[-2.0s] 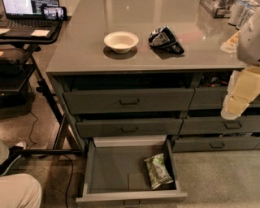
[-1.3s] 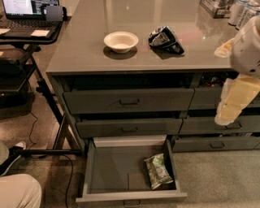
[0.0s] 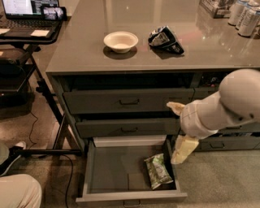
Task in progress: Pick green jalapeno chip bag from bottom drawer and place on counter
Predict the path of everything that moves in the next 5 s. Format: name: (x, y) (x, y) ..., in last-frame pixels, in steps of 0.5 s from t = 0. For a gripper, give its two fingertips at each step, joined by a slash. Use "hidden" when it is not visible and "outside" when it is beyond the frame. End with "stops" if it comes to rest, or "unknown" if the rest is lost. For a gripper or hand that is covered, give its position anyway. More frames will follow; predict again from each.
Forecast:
robot gripper with yellow fingers: (167, 104)/(173, 162) (161, 111)/(168, 167) (156, 117)/(165, 170) (153, 127)/(164, 175) (151, 138)/(162, 184) (151, 146)/(161, 190) (150, 145)/(160, 189) (150, 146)/(159, 186) (152, 147)/(161, 183) stops

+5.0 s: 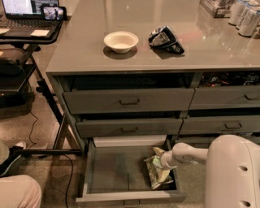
green jalapeno chip bag: (158, 171) (158, 171) (158, 171) (158, 171) (158, 171) (158, 171) (157, 170) (158, 170) (160, 170) (163, 171) (168, 170)
robot gripper with yellow fingers: (153, 148)/(160, 182) (153, 149)/(159, 181) (152, 150)/(159, 181) (152, 152)/(159, 182) (152, 153)/(159, 182) (152, 156)/(158, 182) (152, 158)/(157, 180) (154, 159)/(158, 180) (155, 159)/(159, 179) (158, 159)/(162, 181) (162, 158)/(168, 181)

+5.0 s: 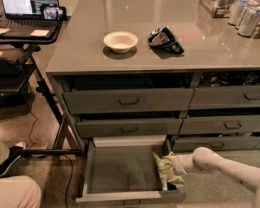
green jalapeno chip bag: (168, 170) (174, 162) (180, 154) (187, 146) (188, 137) (171, 127) (147, 118) (136, 112) (136, 113) (126, 95) (113, 72)
robot gripper with yellow fingers: (162, 158)/(168, 181) (167, 149)/(173, 174) (173, 140)/(179, 166) (179, 132)/(185, 159) (180, 121)/(187, 151) (161, 111)/(173, 143) (135, 102)/(154, 134) (125, 97)/(145, 128) (125, 97)/(145, 128) (117, 77)/(134, 110) (106, 52)/(117, 87)

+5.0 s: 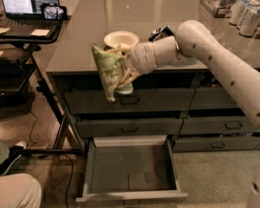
green jalapeno chip bag: (113, 72) (101, 54) (91, 42) (90, 40) (89, 38) (86, 35) (79, 28) (76, 34) (77, 40) (78, 44) (78, 44)
robot gripper with yellow fingers: (106, 52)/(117, 87) (94, 35)/(102, 71) (85, 23)/(91, 58) (85, 20)/(89, 54) (84, 19)/(87, 52) (82, 16)/(84, 49) (75, 9)/(75, 41) (74, 15)/(70, 43) (77, 22)/(71, 47) (79, 27)/(71, 50) (80, 27)/(71, 50)

